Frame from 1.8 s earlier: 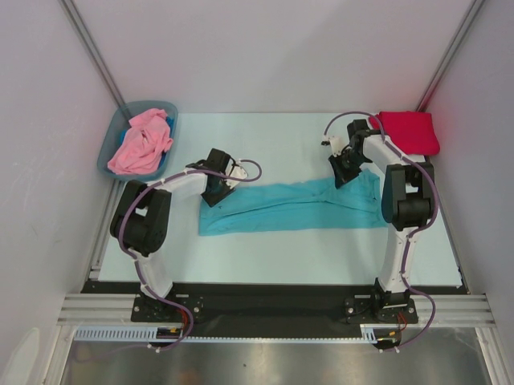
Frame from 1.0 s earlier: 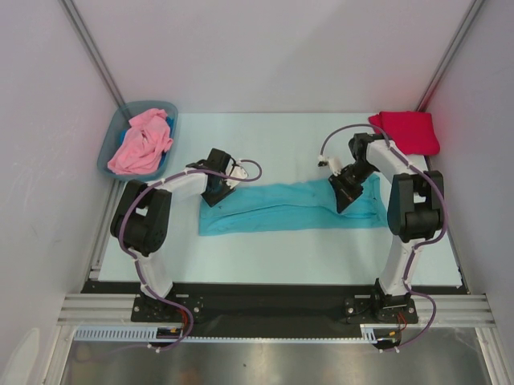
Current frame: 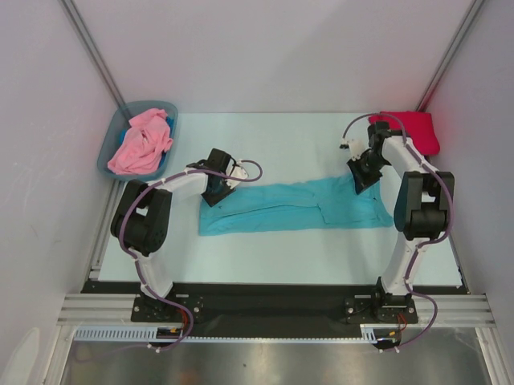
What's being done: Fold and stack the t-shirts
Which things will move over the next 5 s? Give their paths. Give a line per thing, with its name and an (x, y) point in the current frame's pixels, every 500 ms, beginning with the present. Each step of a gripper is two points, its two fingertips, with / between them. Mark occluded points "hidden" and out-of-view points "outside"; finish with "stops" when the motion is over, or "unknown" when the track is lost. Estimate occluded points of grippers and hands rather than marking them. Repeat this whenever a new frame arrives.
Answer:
robot's left gripper: (206, 194)/(212, 203) (205, 193)/(211, 201) (204, 193)/(209, 201) (203, 193)/(208, 201) (191, 195)/(196, 204) (190, 180)/(196, 189) (197, 179)/(202, 187) (201, 182)/(206, 189) (202, 183)/(208, 191) (203, 188)/(207, 194) (201, 188)/(205, 194)
robot's right gripper: (356, 193)/(356, 193) (354, 187)/(354, 187) (358, 185)/(358, 185) (358, 184)/(358, 184) (357, 184)/(357, 184) (349, 180)/(354, 179) (345, 171)/(347, 171) (347, 175)/(348, 175) (348, 175)/(349, 174) (350, 174)/(351, 174) (353, 173)/(355, 173)

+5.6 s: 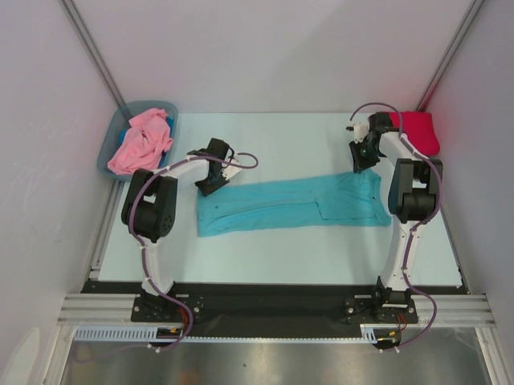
teal t-shirt: (297, 203) (297, 203) (297, 203) (297, 203) (297, 203) (297, 203) (298, 200) (292, 196) (286, 192) (281, 191) (276, 190)
robot's left gripper: (198, 186)/(203, 194) (184, 171)/(199, 191) (180, 144)/(199, 163) (179, 144)/(198, 162) (177, 143)/(197, 162) (178, 140)/(197, 159) (176, 141)/(194, 161) (172, 145)/(189, 166) stops
robot's right gripper: (355, 171)/(357, 170) (359, 152)/(364, 149) (367, 182)/(367, 182) (364, 186)/(364, 186) (368, 189)/(368, 189) (373, 195)/(373, 195) (371, 183)/(371, 183) (359, 162)/(359, 162) (348, 150)/(348, 150) (337, 142)/(337, 142) (316, 136)/(316, 136)

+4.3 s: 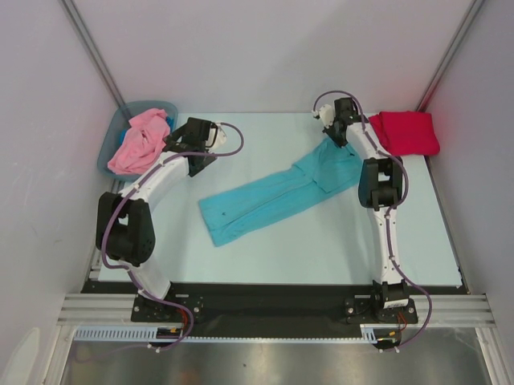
robot's left gripper: (169, 143)/(186, 165) (169, 143)/(185, 165) (168, 145)/(185, 167) (171, 149)/(189, 170) (166, 170)/(174, 176) (155, 180)/(170, 191) (173, 177)/(173, 177) (197, 187)/(197, 187) (214, 193)/(214, 193) (209, 198)/(209, 198) (214, 216)/(214, 216)
robot's right gripper: (340, 144)/(340, 144) (325, 137)/(325, 137) (319, 133)/(321, 131) (346, 114)/(357, 105) (300, 145)/(300, 145) (273, 162)/(273, 162) (337, 145)/(342, 139) (364, 123)/(383, 98) (368, 107)/(387, 80) (367, 103)/(386, 75) (364, 103)/(382, 75)

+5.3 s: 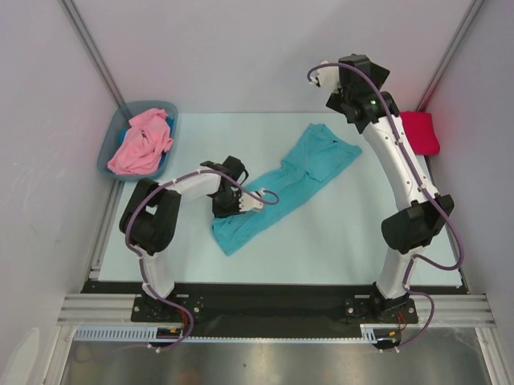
teal t-shirt: (285, 187) (291, 187) (303, 191) (307, 193) (305, 195) (305, 195) (305, 195) (305, 195) (303, 195) stops
robot's left gripper: (224, 220)/(224, 220) (233, 226)/(233, 226) (268, 246)/(268, 246) (294, 254)/(294, 254) (243, 212)/(243, 212) (202, 162)/(216, 181) (195, 145)/(211, 165) (190, 140)/(207, 160) stops
robot's right gripper: (363, 102)/(380, 73) (360, 98)/(377, 68) (355, 108)/(373, 78) (352, 109)/(371, 80) (360, 111)/(375, 93) (368, 141)/(368, 141) (366, 154)/(366, 154) (361, 156)/(361, 156) (353, 149)/(353, 149) (333, 141)/(333, 141) (344, 130)/(344, 130)

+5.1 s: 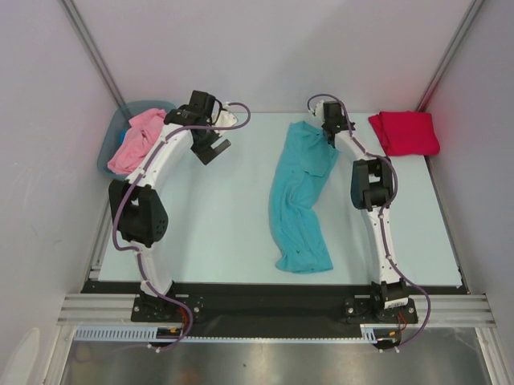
robot's left gripper: (188, 139)/(206, 160) (190, 139)/(207, 159) (191, 135)/(208, 156) (191, 135)/(207, 155) (190, 135)/(207, 155) (189, 138)/(206, 158) (187, 137)/(204, 158) (187, 139)/(204, 160) (190, 146)/(206, 167) (231, 168)/(243, 189) (250, 196)/(258, 220)
robot's right gripper: (350, 128)/(350, 128) (347, 139)/(347, 139) (336, 153)/(336, 153) (332, 159)/(332, 159) (333, 151)/(333, 151) (331, 144)/(331, 144) (325, 141)/(325, 141) (323, 133)/(323, 133) (319, 139)/(328, 122) (336, 154)/(347, 142) (327, 188)/(330, 185)

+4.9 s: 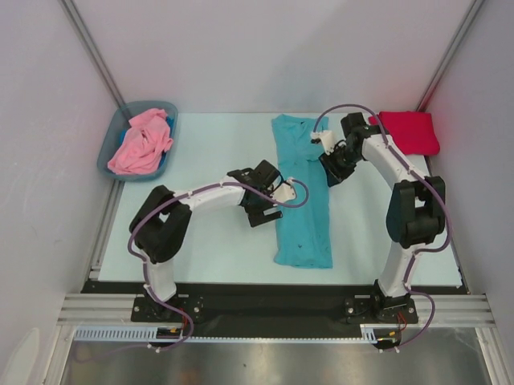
teal t-shirt: (303, 191) (303, 191) (303, 191) (303, 191) (303, 191) (303, 191) (303, 191) (303, 191) (302, 187) (302, 184) (302, 178)
robot's left gripper: (250, 198)/(258, 222) (239, 194)/(247, 219) (212, 194)/(226, 215) (208, 190)/(223, 210) (205, 188)/(221, 208) stops
robot's right gripper: (328, 185)/(332, 182) (317, 206)/(323, 195) (317, 239)/(320, 223) (307, 261)/(306, 245) (297, 277)/(295, 262) (300, 279)/(297, 264) (298, 270)/(296, 255) (297, 265)/(295, 250) (299, 260)/(299, 260) (301, 252)/(301, 252) (298, 226)/(298, 226)

